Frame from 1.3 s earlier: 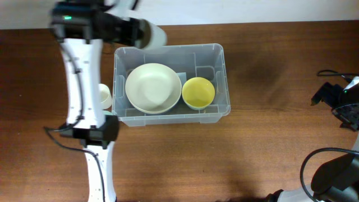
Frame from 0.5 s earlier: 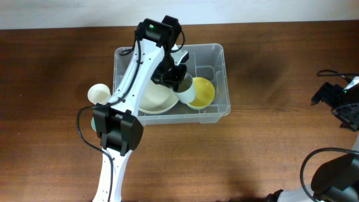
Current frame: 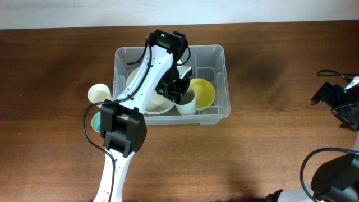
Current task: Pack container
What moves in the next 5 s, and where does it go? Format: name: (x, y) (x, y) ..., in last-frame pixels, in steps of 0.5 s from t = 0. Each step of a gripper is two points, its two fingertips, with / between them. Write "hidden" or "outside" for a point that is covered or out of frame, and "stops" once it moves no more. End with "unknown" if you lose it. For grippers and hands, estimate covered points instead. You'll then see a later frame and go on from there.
robot's left gripper: (178, 102)/(179, 102) (175, 98)/(180, 99) (178, 93)/(182, 94) (176, 95)/(181, 96) (173, 93)/(183, 96) (168, 78)/(180, 82) (190, 89)/(197, 91) (188, 102)/(188, 102) (180, 105)/(180, 105) (175, 107)/(175, 107) (175, 107)/(175, 107)

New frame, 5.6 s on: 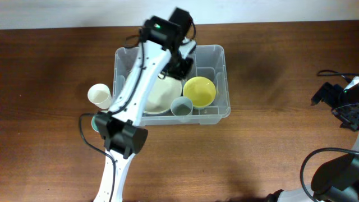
cream cup: (100, 96) (100, 96) (100, 96) (100, 96) (99, 96) (94, 85) (96, 47) (183, 72) (181, 99) (179, 90) (179, 98)
robot's left gripper: (176, 75)/(182, 77) (98, 50)/(130, 47) (62, 82)/(91, 70) (68, 100)/(93, 86) (78, 108)/(98, 99) (85, 92)/(85, 92) (84, 47)/(84, 47) (169, 73)/(169, 73) (170, 98)/(170, 98) (168, 87)/(168, 87) (169, 95)/(169, 95)

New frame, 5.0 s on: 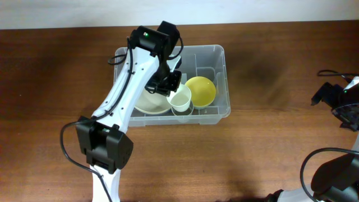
cream cup: (179, 98) (183, 106) stops
teal cup: hidden hidden hidden (104, 123) (104, 123) (104, 123) (104, 123) (105, 123) (91, 119) (96, 70) (144, 66)
robot's left gripper: (169, 95)/(169, 95) (166, 97)/(170, 98) (139, 73)/(167, 75) (61, 70)/(95, 58) (67, 117)/(96, 100) (88, 138)/(112, 122) (77, 136)/(100, 119) (82, 142)/(103, 126) (91, 131)/(91, 131) (49, 70)/(49, 70) (159, 76)/(159, 76)

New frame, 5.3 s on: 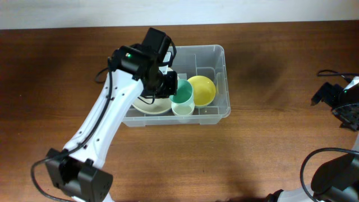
teal cup: (182, 93) (180, 99) (183, 104) stops
robot's left gripper: (169, 93)/(169, 93) (167, 97)/(171, 97) (148, 91)/(176, 89) (73, 92)/(107, 79) (51, 142)/(91, 133) (64, 167)/(100, 154) (79, 110)/(116, 113) (93, 101)/(126, 106) (91, 116)/(123, 119) (95, 126)/(126, 130) (95, 126)/(126, 130)

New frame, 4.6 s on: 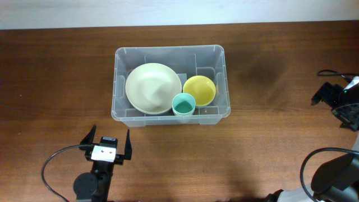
robot's right gripper: (313, 104)/(339, 124) (313, 104)/(339, 124) (313, 104)/(339, 124) (313, 104)/(339, 124) (300, 57)/(331, 70) (274, 107)/(304, 112) (265, 118)/(296, 118) (260, 118)/(292, 116) (258, 118)/(289, 115) (254, 120)/(284, 117) (251, 124)/(280, 121)

